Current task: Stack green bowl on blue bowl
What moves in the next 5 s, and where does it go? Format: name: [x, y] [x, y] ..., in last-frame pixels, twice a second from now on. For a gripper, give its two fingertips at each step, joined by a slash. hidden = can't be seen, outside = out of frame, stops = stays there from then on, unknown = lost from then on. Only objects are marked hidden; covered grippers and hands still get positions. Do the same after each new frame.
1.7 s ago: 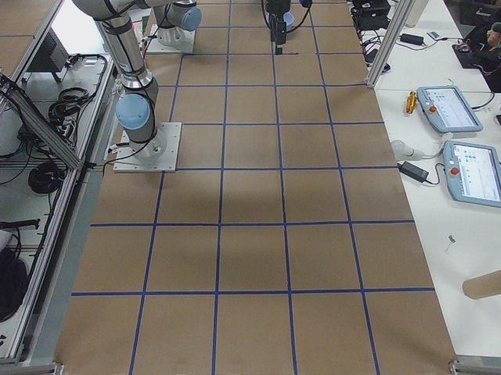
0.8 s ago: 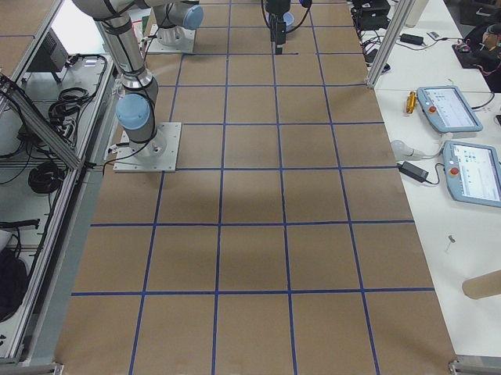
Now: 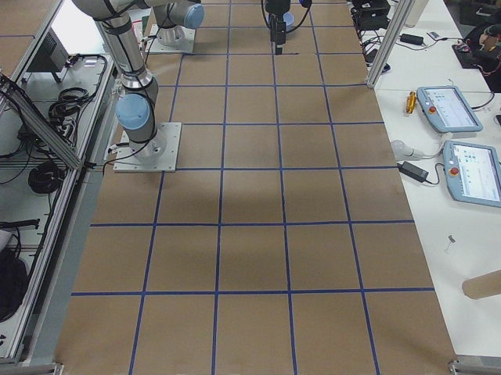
robot's left gripper: outside outside outside outside outside outside outside outside outside outside [277, 2]/[276, 3]

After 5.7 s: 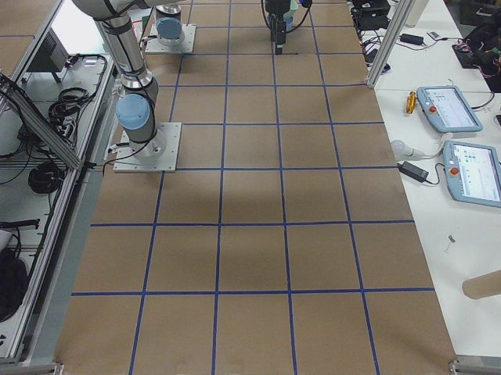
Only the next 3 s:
green bowl: [291, 7] [290, 11] [288, 14] stops
robot's left gripper: [268, 10]/[267, 10] [268, 13]/[265, 13] [276, 3]/[264, 8] outside outside outside outside

